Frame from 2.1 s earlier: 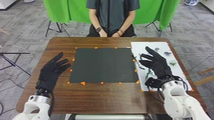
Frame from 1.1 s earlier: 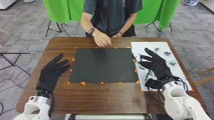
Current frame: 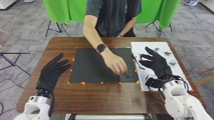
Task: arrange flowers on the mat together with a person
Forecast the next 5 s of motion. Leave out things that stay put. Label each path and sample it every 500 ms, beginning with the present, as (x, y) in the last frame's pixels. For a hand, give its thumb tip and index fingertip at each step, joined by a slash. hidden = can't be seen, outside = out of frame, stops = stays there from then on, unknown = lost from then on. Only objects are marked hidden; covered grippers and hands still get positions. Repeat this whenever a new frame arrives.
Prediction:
bright green leafy sprig: (127, 75) (92, 73) (88, 75) (83, 73) stops
branched sprig with buds: hidden hidden hidden hidden hidden hidden hidden hidden (174, 80) (174, 81) (172, 76)
left robot hand: (71, 66)/(68, 61) (71, 66)/(68, 60) (71, 66)/(68, 61) (70, 66)/(68, 61) (70, 66)/(68, 61) (70, 66)/(67, 61) (69, 65)/(66, 60) (68, 64)/(65, 60) stops
right robot hand: (139, 61)/(141, 55) (139, 61)/(141, 55) (139, 61)/(141, 55) (142, 62)/(143, 55) (148, 62)/(149, 55) (155, 63)/(156, 57) (165, 70)/(167, 65) (175, 76)/(178, 72) (179, 81)/(183, 78) (177, 81)/(180, 79) (173, 76)/(176, 73)
human hand (with watch) on the left: (126, 69)/(124, 73) (97, 69)/(92, 73) (91, 74)/(86, 79) (86, 68)/(82, 71) (89, 51)/(85, 53) (91, 37)/(87, 38) stops
human hand (with bracelets) on the right: outside (114, 38)/(115, 40) (114, 38)/(115, 40) (114, 37)/(115, 39) (111, 37)/(113, 39) stops

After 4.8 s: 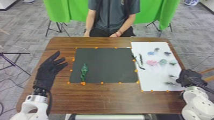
branched sprig with buds: (175, 81) (168, 69) (118, 58) (101, 64) (101, 68) (100, 73) stops
left robot hand: (67, 63)/(65, 59) (66, 65)/(63, 60) (64, 66)/(61, 61) (65, 64)/(62, 60) (66, 63)/(64, 58) (68, 62)/(65, 57) (70, 61)/(67, 56) (66, 63)/(64, 58) stops
right robot hand: (176, 81)/(179, 78) (169, 69)/(172, 66) (120, 58)/(122, 55) (101, 63)/(102, 60) (99, 67)/(100, 64) (97, 71)/(98, 67) (93, 69)/(96, 66) (93, 62)/(97, 59) (105, 75)/(111, 70) (101, 78)/(107, 73) (98, 78)/(104, 73)

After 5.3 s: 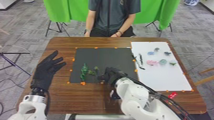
dark green forked sprig: (138, 62) (138, 62) (138, 62) (138, 62) (138, 62) (135, 64) (126, 69) (119, 73) stops
right robot hand: (98, 78)/(104, 73) (113, 72)/(116, 64) (131, 65)/(129, 56) (131, 64)/(133, 57) (132, 66)/(134, 59) (133, 67)/(134, 59) (133, 67)/(135, 60) (136, 67)/(136, 60) (143, 64)/(144, 57) (150, 61)/(151, 54) (150, 65)/(151, 60)
human hand (with watch) on the left: (90, 36)/(87, 38) (90, 36)/(87, 38) (90, 36)/(87, 38) (105, 40)/(104, 42) (130, 50)/(133, 53) (131, 52)/(132, 54) (117, 41)/(116, 44) (104, 33)/(102, 36) (98, 35)/(96, 37) (93, 36)/(90, 38) (93, 36)/(90, 38)

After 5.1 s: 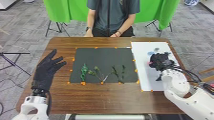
pink flower: (152, 63) (144, 60) (99, 59) (81, 63) (73, 67) (77, 72) (80, 73) stops
left robot hand: (66, 63)/(63, 58) (66, 62)/(62, 58) (60, 58)/(57, 53) (63, 51)/(59, 46) (67, 43)/(64, 38) (66, 40)/(63, 34) (61, 48)/(57, 43) (57, 56)/(53, 51) (58, 59)/(55, 54) (61, 62)/(57, 57) (62, 63)/(58, 58)
right robot hand: (150, 66)/(151, 61) (144, 63)/(143, 59) (101, 62)/(99, 57) (82, 65)/(79, 60) (73, 68)/(69, 62) (74, 69)/(70, 63) (77, 62)/(75, 55) (104, 49)/(101, 39) (125, 51)/(122, 41) (130, 63)/(131, 57) (131, 66)/(133, 59)
human hand (with watch) on the left: (93, 36)/(90, 38) (93, 36)/(90, 38) (93, 36)/(90, 38) (93, 36)/(90, 38) (93, 36)/(90, 38) (93, 36)/(90, 38) (93, 36)/(90, 38) (93, 36)/(90, 38) (94, 32)/(92, 35) (96, 25)/(96, 29) (141, 48)/(143, 48)

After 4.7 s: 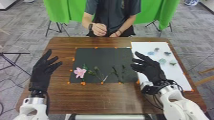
round teal flower: (162, 61) (162, 61) (117, 51) (84, 60) stops
pale blue flower with green base: (173, 63) (173, 63) (173, 63) (173, 63) (173, 63) (173, 63) (173, 63) (173, 63) (172, 64) (170, 64) (136, 57)
right robot hand: (131, 66)/(132, 60) (132, 66)/(133, 59) (131, 65)/(133, 59) (131, 66)/(133, 60) (136, 66)/(137, 60) (151, 64)/(150, 59) (172, 62)/(170, 54) (171, 64)/(174, 59) (170, 65)/(172, 62) (168, 64)/(170, 61) (135, 57)/(137, 54)
human hand (with watch) on the left: (106, 27)/(106, 31) (164, 62)/(168, 60) (117, 50)/(120, 48) (86, 58)/(84, 62) (92, 44)/(89, 47) (95, 36)/(93, 38) stops

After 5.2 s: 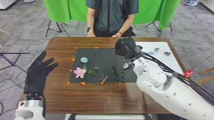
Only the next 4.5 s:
pale blue flower with green base: (115, 52) hidden hidden hidden hidden (91, 68) stops
left robot hand: (58, 64)/(53, 59) (59, 62)/(55, 57) (60, 60)/(56, 55) (61, 61)/(57, 56) (62, 62)/(58, 57) (61, 63)/(57, 58) (59, 63)/(55, 58) (59, 64)/(54, 59) (60, 65)/(55, 59) (61, 65)/(57, 60)
right robot hand: (114, 52)/(116, 49) (90, 62)/(89, 56) (87, 68)/(85, 62) (89, 69)/(86, 64) (87, 70)/(83, 63) (84, 66)/(80, 59) (99, 45)/(95, 37) (119, 44)/(120, 37) (127, 52)/(128, 45) (130, 60)/(132, 53)
human hand (with watch) on the left: (95, 36)/(92, 38) (95, 36)/(92, 38) (95, 36)/(92, 38) (95, 36)/(92, 38) (95, 36)/(92, 38) (95, 36)/(92, 38) (95, 36)/(92, 38) (95, 36)/(92, 38) (115, 40)/(116, 40) (135, 44)/(139, 42)

